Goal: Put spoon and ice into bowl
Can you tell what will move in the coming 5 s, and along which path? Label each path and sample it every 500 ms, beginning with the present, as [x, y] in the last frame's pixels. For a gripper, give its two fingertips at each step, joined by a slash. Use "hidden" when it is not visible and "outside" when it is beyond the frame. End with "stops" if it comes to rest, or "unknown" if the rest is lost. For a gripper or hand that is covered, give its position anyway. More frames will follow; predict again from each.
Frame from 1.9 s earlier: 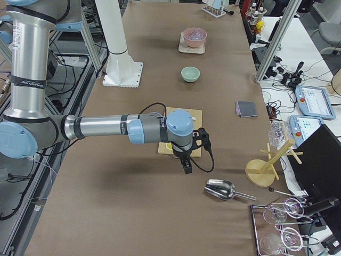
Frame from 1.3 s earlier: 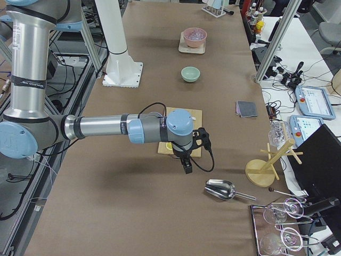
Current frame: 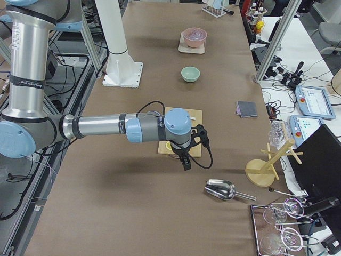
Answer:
white spoon: [183, 117] [183, 117] hidden hidden hidden [183, 117] [183, 117] [184, 116] [186, 103] [188, 90] [189, 77]
robot's left gripper: outside outside outside outside [193, 1]/[195, 4] [195, 6]/[198, 8] [196, 8]/[199, 11] [196, 10]/[199, 13] [196, 15]/[199, 19] [196, 21]/[199, 25] [195, 27]/[198, 31]
robot's right gripper: [179, 148]/[185, 165] [177, 145]/[183, 163] [182, 130]/[185, 147] [186, 116]/[186, 130] [186, 108]/[187, 120] [186, 109]/[186, 119] [187, 114]/[187, 121] [187, 118]/[187, 120] [189, 109]/[189, 111] [193, 88]/[193, 90] [194, 71]/[193, 73]

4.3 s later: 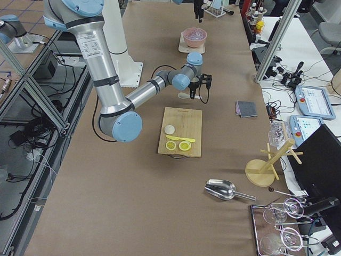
white spoon: [188, 96] [189, 83] [189, 70] [190, 66] [192, 67] [193, 70] [194, 73] [195, 75] stops
clear ice cube: [199, 36] [199, 36] [199, 36] [199, 36] [199, 36] hidden hidden hidden hidden [200, 55] [206, 71]
robot's left gripper: [196, 19]/[199, 23] [196, 25]/[199, 29] [195, 29]/[198, 33] [196, 31]/[198, 35] [197, 32]/[199, 35] [197, 32]/[199, 36] [197, 34]/[198, 35] [197, 32]/[198, 33] [198, 38]/[199, 39] [198, 55]/[199, 56] [198, 63]/[200, 66]
robot's right gripper: [192, 97]/[192, 99] [193, 77]/[193, 79] [193, 68]/[193, 70] [193, 67]/[192, 68] [196, 68]/[195, 70] [197, 69]/[197, 71] [199, 61]/[195, 71] [200, 65]/[197, 76] [196, 83]/[195, 95] [190, 103]/[190, 116] [186, 112]/[188, 126]

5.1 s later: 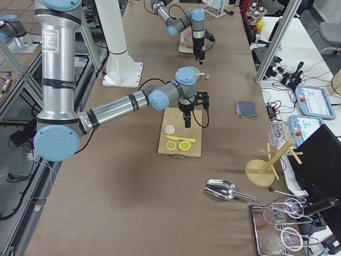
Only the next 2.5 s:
robot's left gripper: [197, 61]/[200, 65] [194, 57]/[198, 62] [194, 40]/[196, 46] [199, 18]/[197, 24] outside/[194, 2] outside
robot's right gripper: [186, 113]/[188, 127] [186, 115]/[188, 129] [186, 119]/[188, 134] [185, 126]/[188, 142] [183, 131]/[188, 147] [181, 135]/[186, 151]

